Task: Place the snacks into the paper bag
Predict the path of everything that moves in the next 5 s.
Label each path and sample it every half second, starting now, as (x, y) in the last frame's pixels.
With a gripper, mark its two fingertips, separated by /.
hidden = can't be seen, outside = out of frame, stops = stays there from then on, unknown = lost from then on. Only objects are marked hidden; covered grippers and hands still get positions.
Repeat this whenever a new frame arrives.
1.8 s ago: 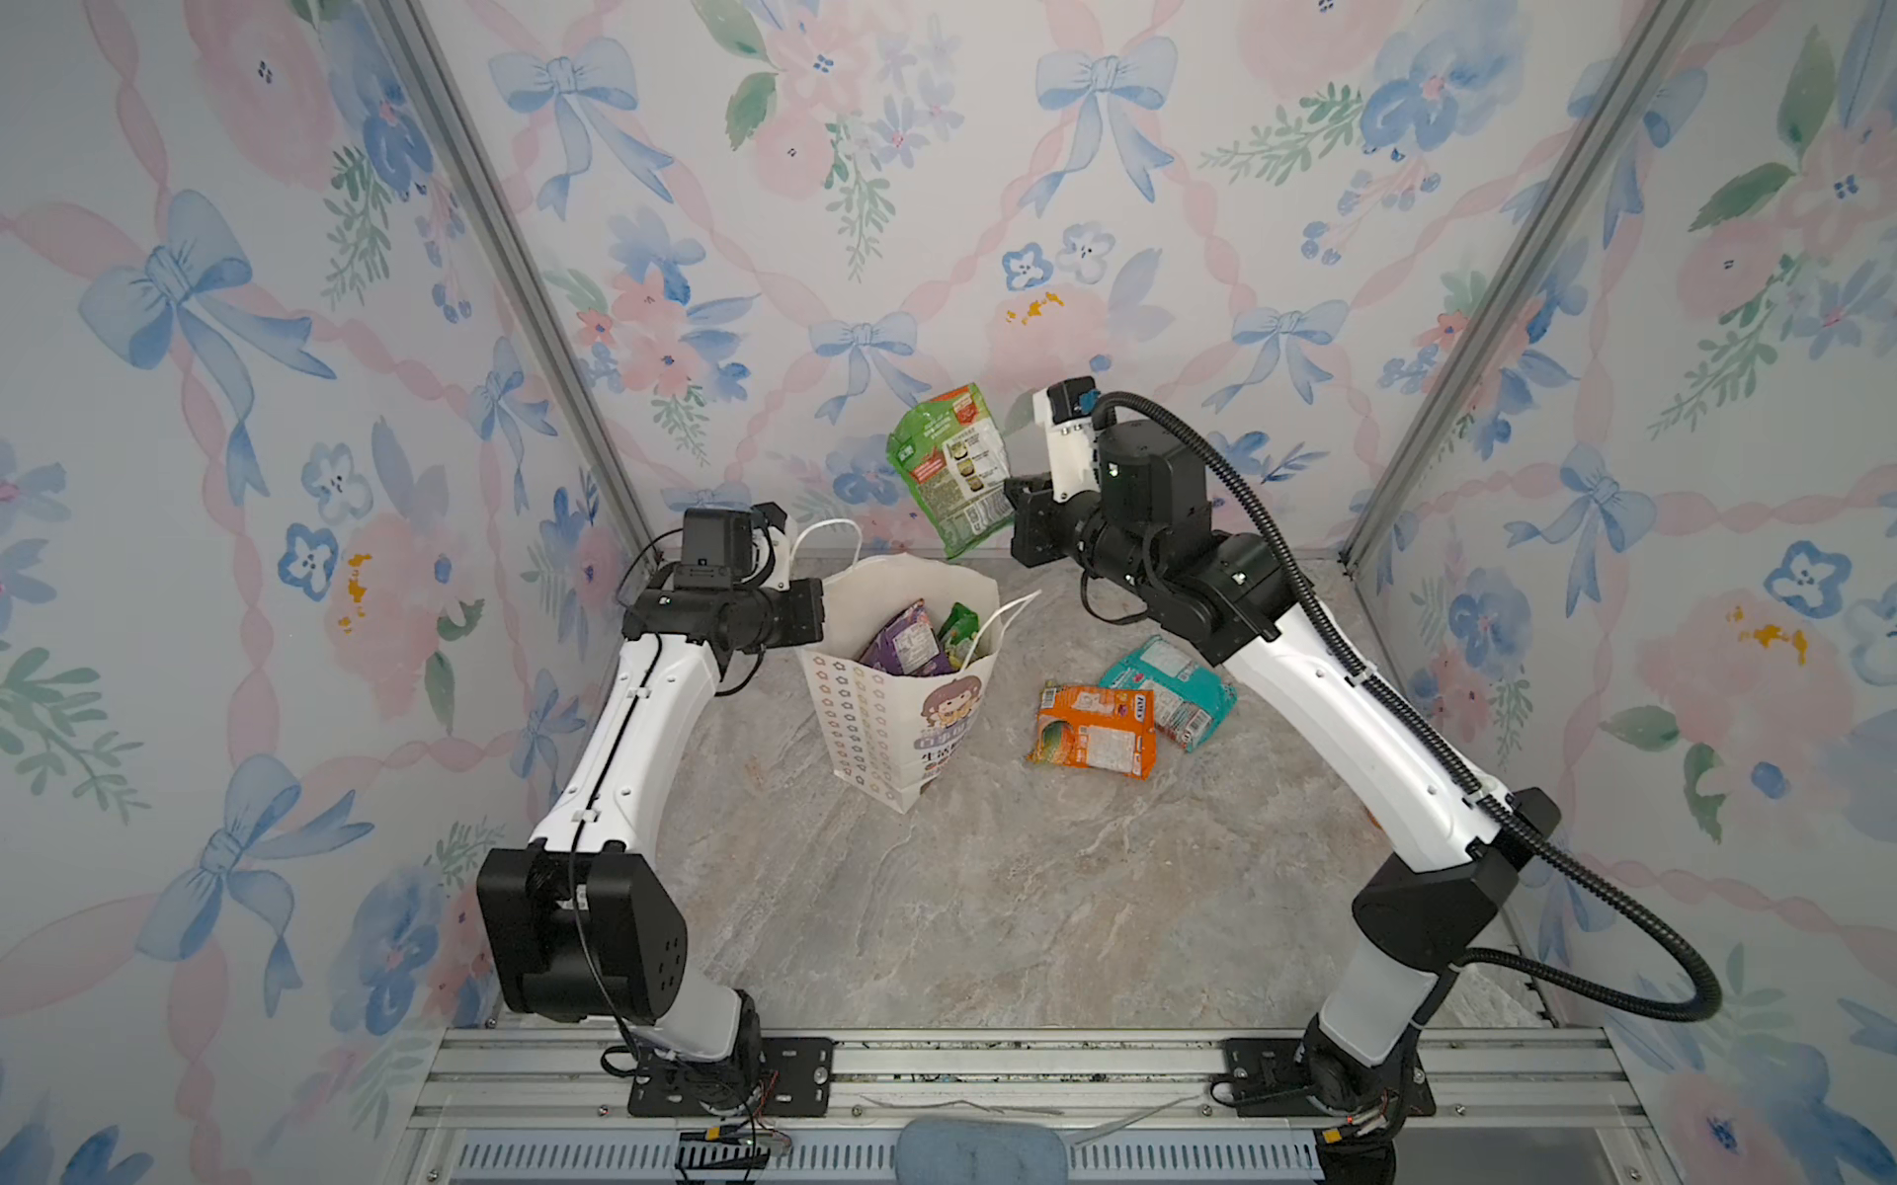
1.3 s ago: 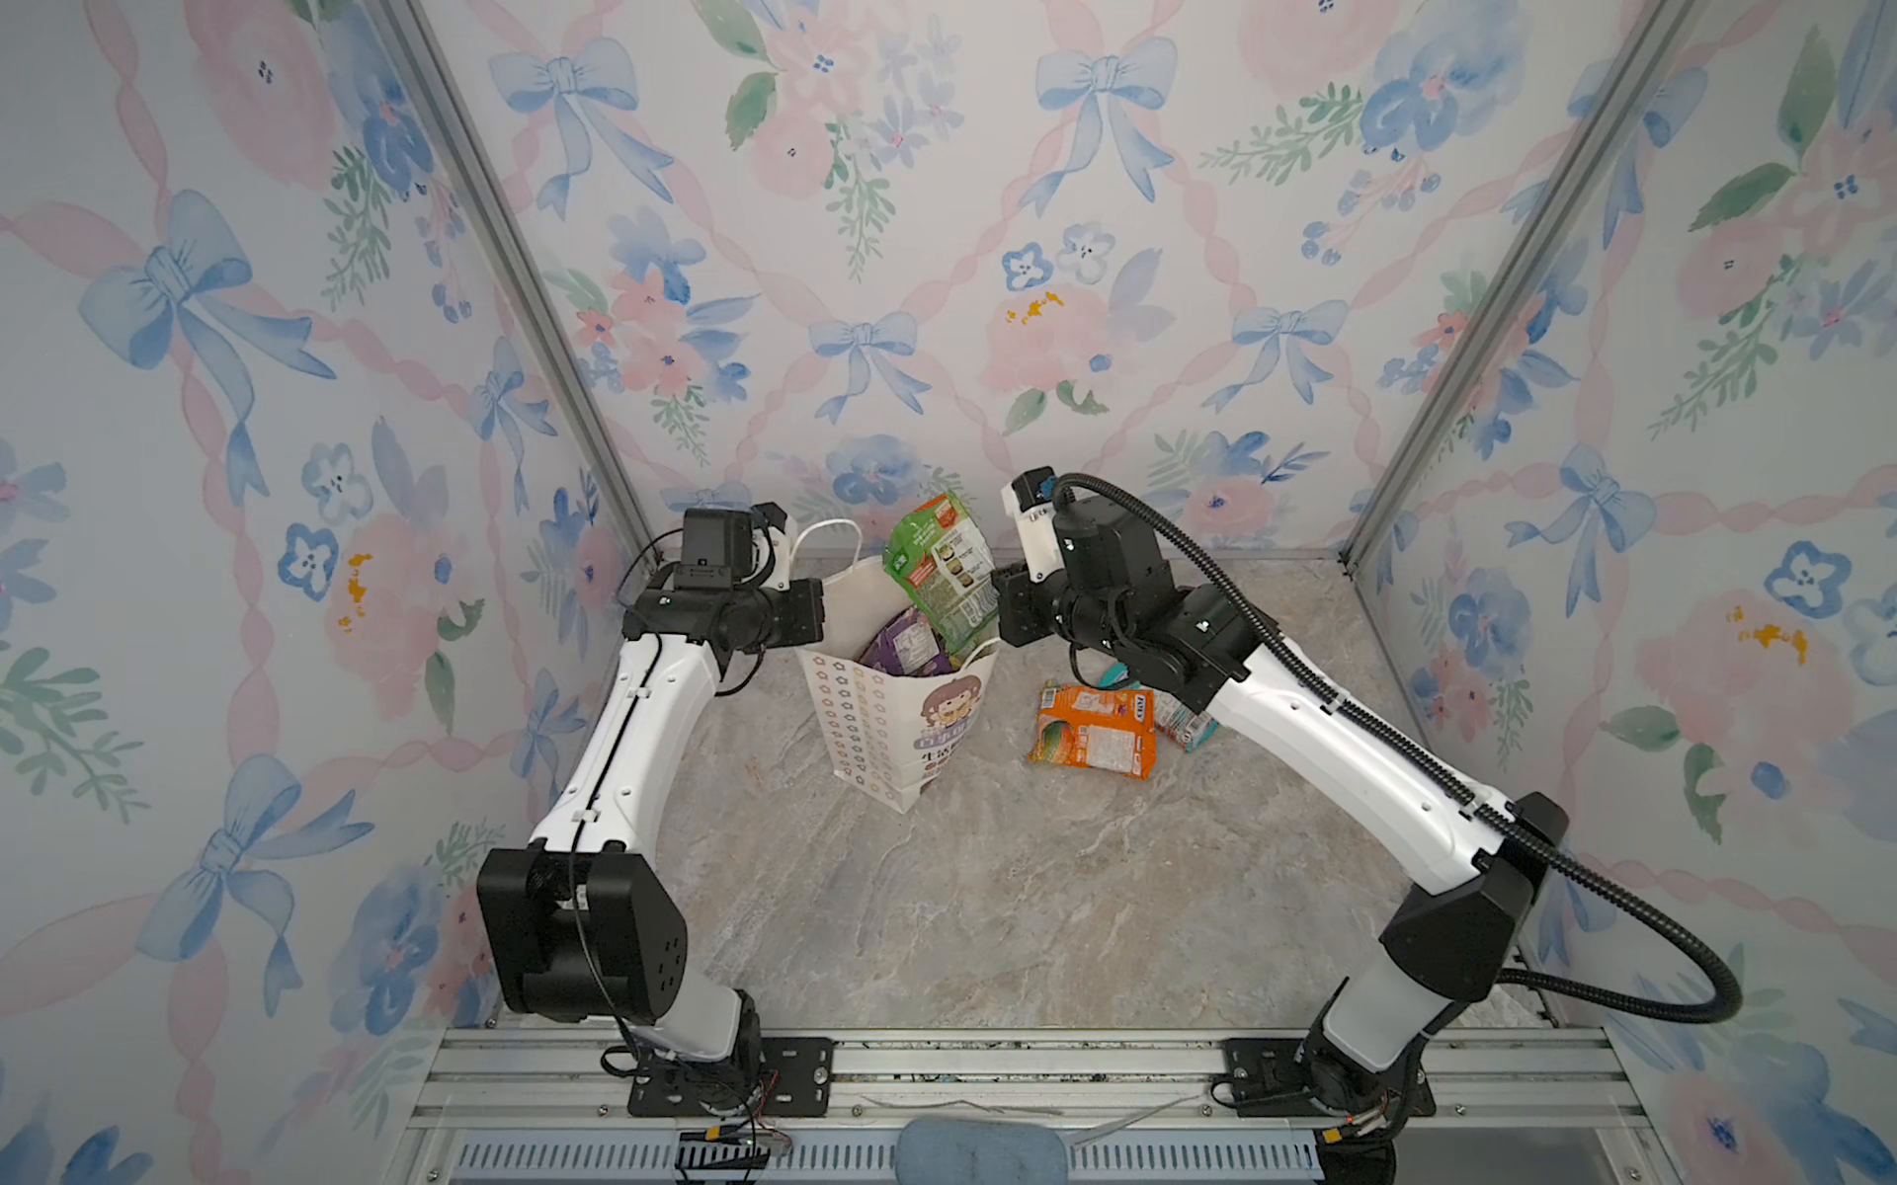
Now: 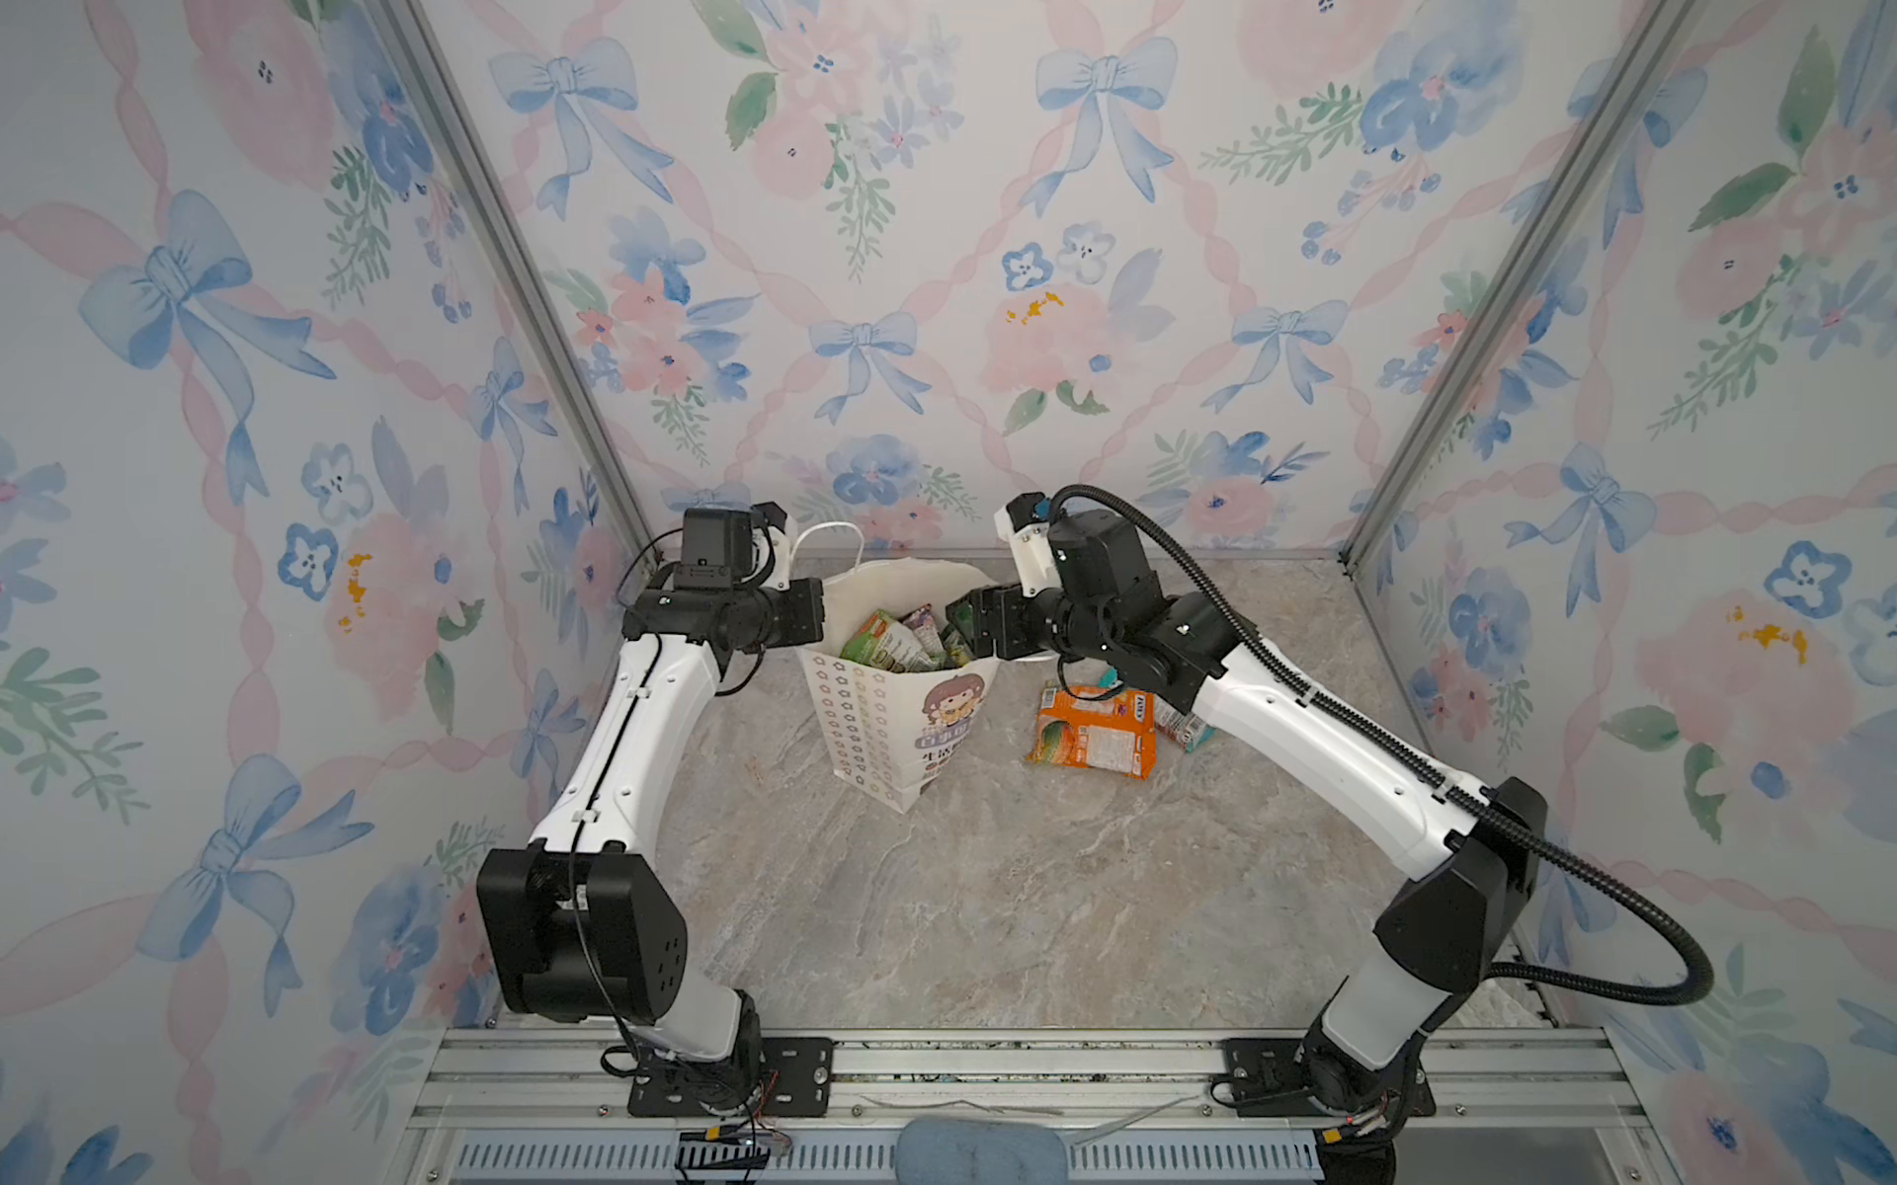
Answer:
white printed paper bag: (901, 678) (922, 693) (922, 693) (922, 693) (922, 693) (924, 693) (937, 690) stops
green snack pouch: (898, 652) (922, 664) (919, 664) (919, 664) (919, 664) (921, 664) (934, 670) (937, 682) (931, 702) stops
orange snack pouch: (1094, 729) (1094, 729) (1094, 729) (1094, 729) (1094, 729) (1094, 729) (1094, 729) (1100, 720) (1126, 693) (1124, 619) (1074, 537)
left gripper: (824, 607)/(824, 616) (833, 610)/(833, 619) (833, 610)/(833, 619) (833, 610)/(833, 619) (833, 610)/(833, 619) (836, 610)/(836, 619) (857, 607)/(857, 616) (868, 615)/(868, 624) stops
right gripper: (945, 610)/(957, 637) (1094, 592)/(1118, 640) (1091, 584)/(1118, 634) (1103, 643)/(1126, 682) (1115, 702)/(1134, 731) (1128, 719)/(1140, 744) (1120, 735)/(1129, 750) (1124, 723)/(1129, 732) (1135, 678)/(1138, 687) (1134, 586)/(1137, 595) (1078, 505)/(1081, 514)

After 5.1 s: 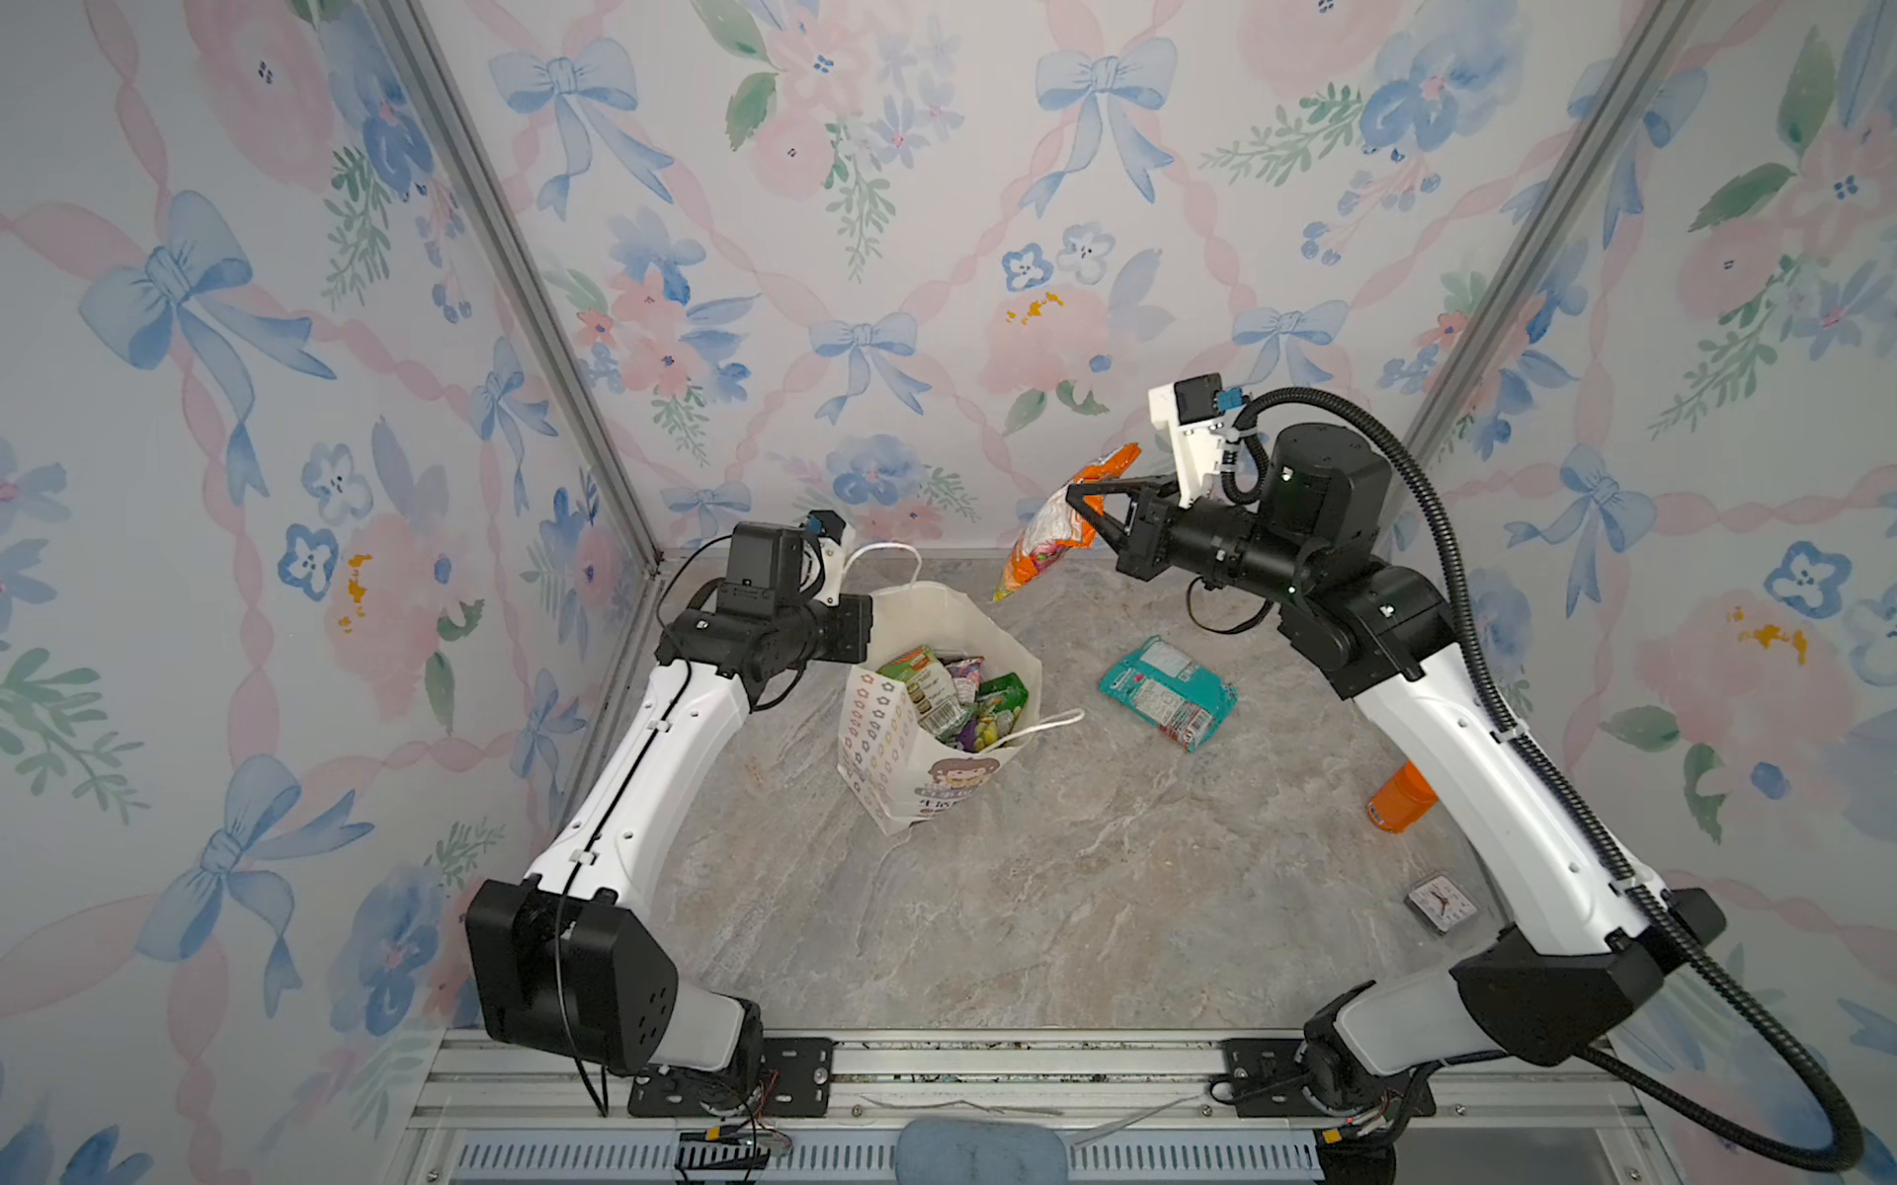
orange snack pouch: (1064, 521) (981, 581) (952, 610) (924, 619) (934, 661) (940, 678) stops
teal snack pouch: (1168, 693) (1168, 693) (1168, 693) (1168, 693) (1168, 693) (1168, 693) (1168, 693) (1168, 693) (1161, 689) (1155, 678) (1148, 610)
right gripper: (1067, 489)/(1070, 498) (982, 550)/(985, 559) (948, 578)/(952, 587) (912, 594)/(915, 603) (995, 573)/(1029, 615) (1092, 598)/(1127, 642) (1168, 650)/(1186, 678) (1195, 690)/(1206, 711) (1191, 702)/(1197, 713) (1183, 687)/(1188, 696) (1156, 602)/(1159, 611)

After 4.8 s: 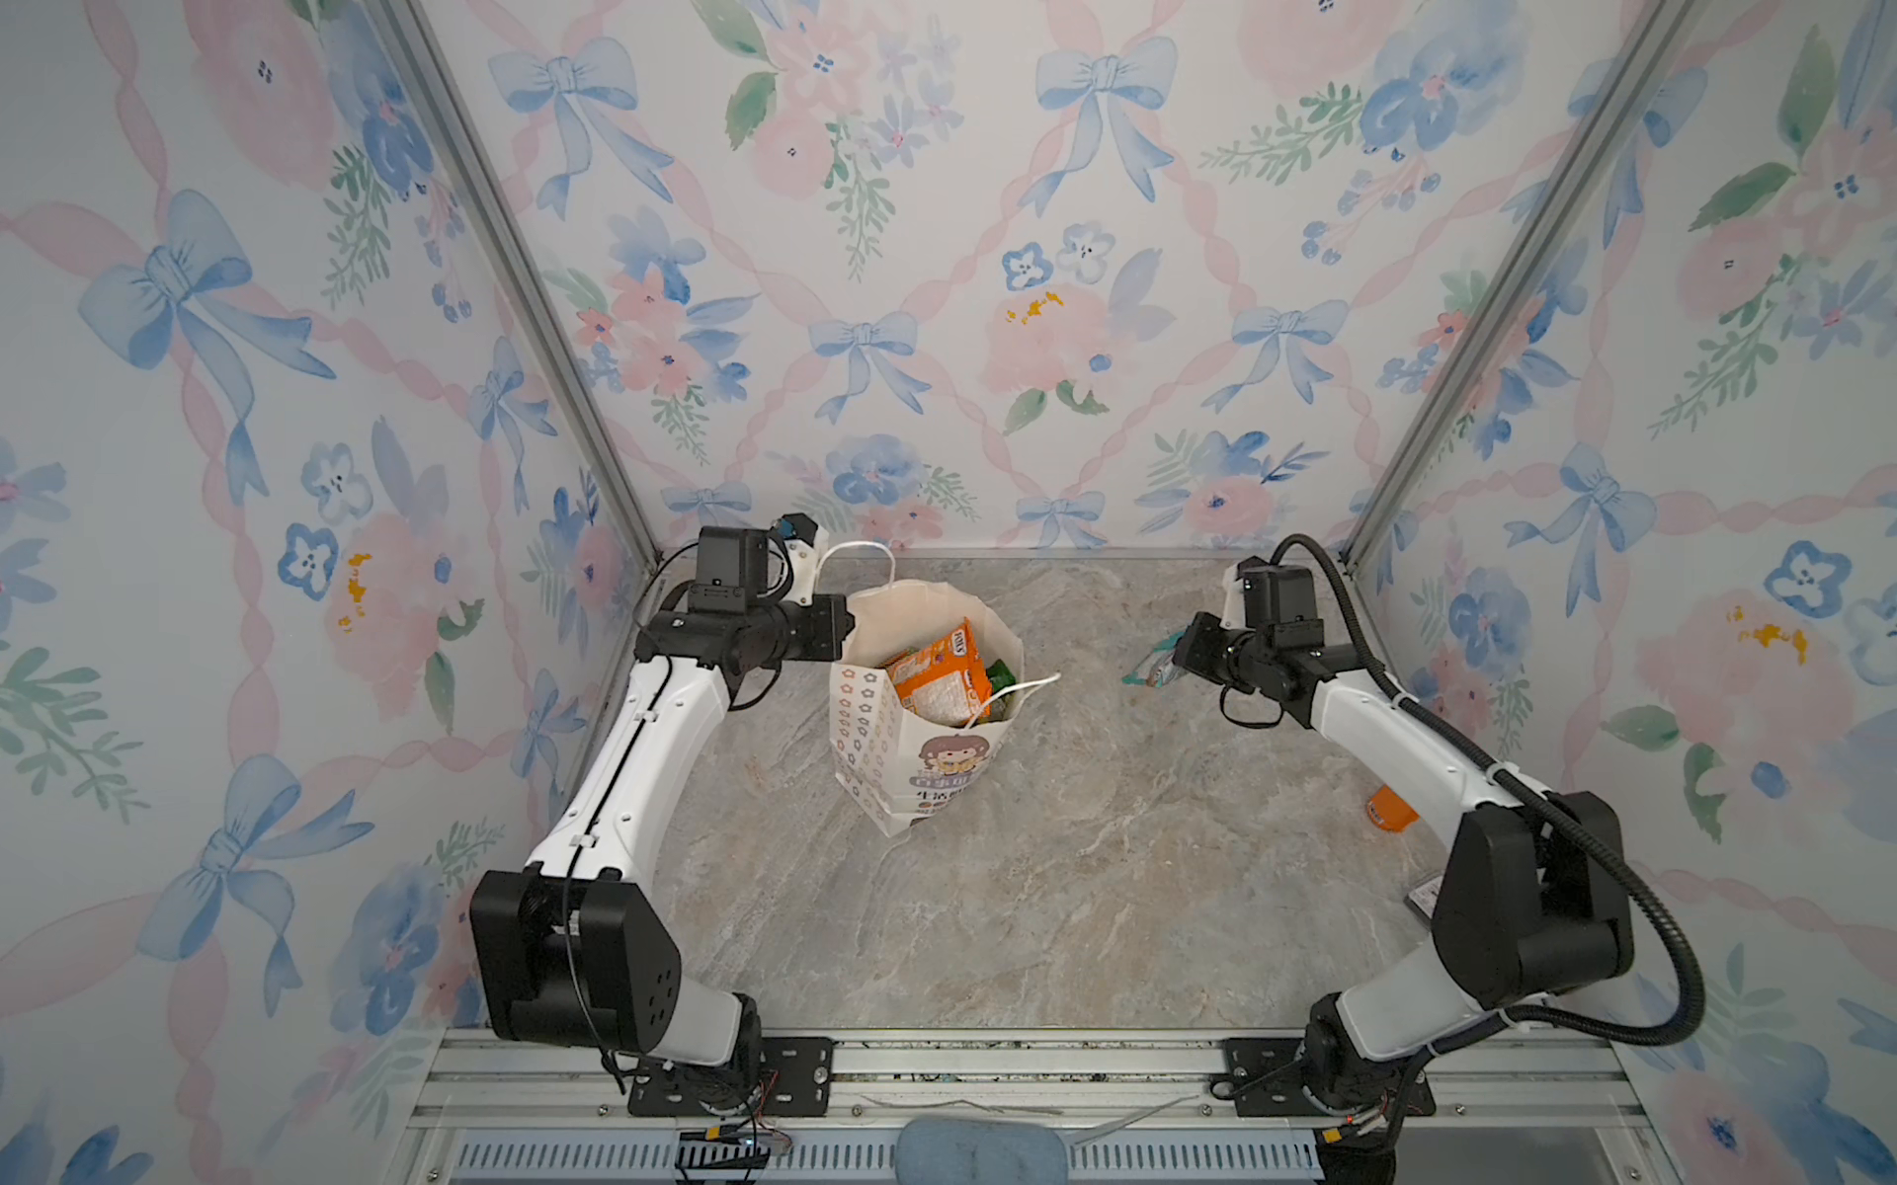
teal snack pouch: (1162, 658) (1126, 539) (1005, 498) (945, 566) (921, 603) (916, 622) (921, 638) (933, 651) (923, 649) (917, 657) (921, 677)
right gripper: (1174, 652)/(1177, 661) (1129, 527)/(1132, 536) (1008, 486)/(1011, 495) (948, 548)/(952, 557) (922, 582)/(925, 591) (912, 603)/(915, 612) (922, 621)/(925, 630) (924, 621)/(927, 630) (908, 626)/(911, 635) (916, 620)/(937, 648) (978, 596)/(1021, 654)

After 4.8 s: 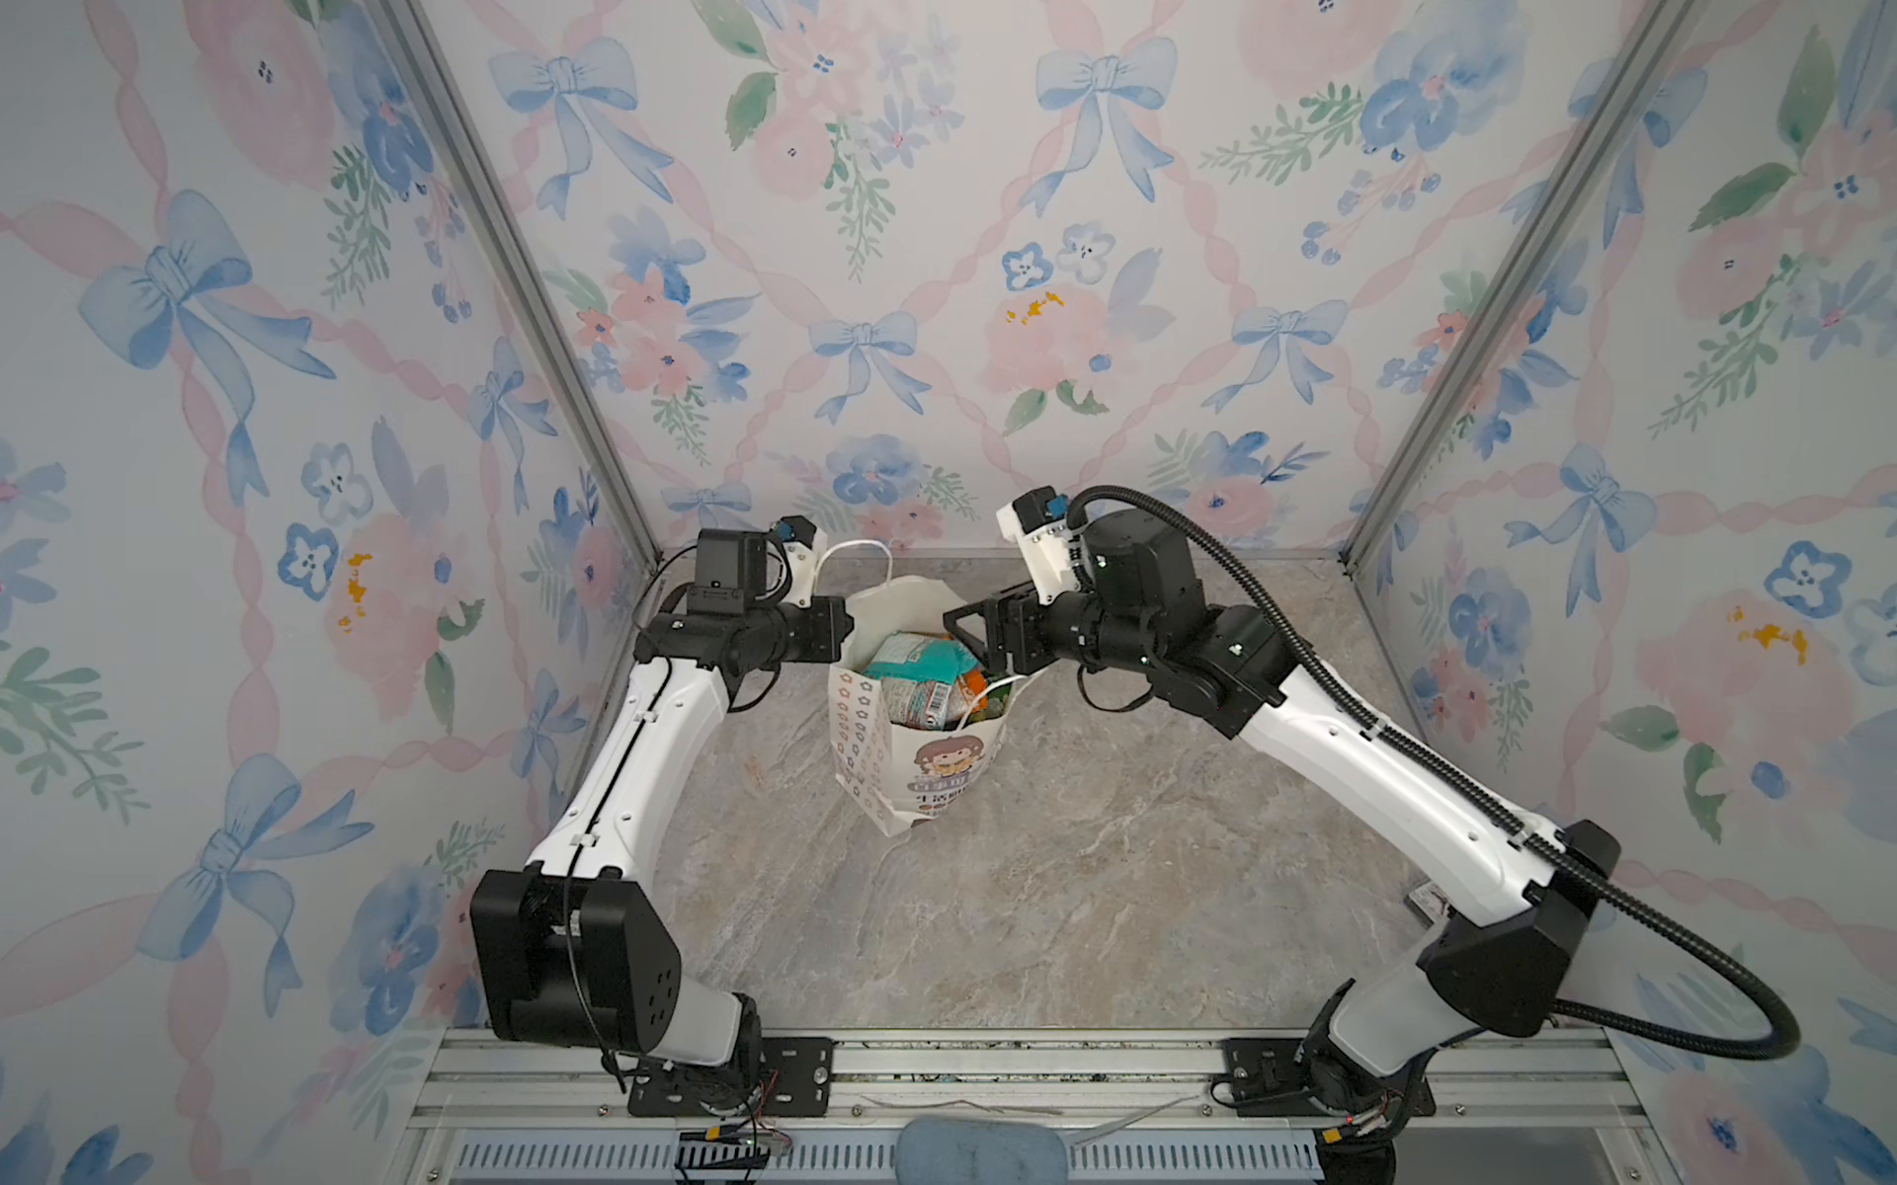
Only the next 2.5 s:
left gripper: (854, 619)/(854, 628) (868, 616)/(865, 631) (877, 601)/(865, 628) (801, 641)/(732, 663) (776, 699)/(713, 707) (795, 720)/(712, 729)
right gripper: (943, 616)/(987, 670) (1031, 566)/(1073, 631) (1094, 566)/(1126, 631) (1183, 682)/(1183, 740) (1215, 724)/(1282, 738) (1225, 712)/(1311, 718)

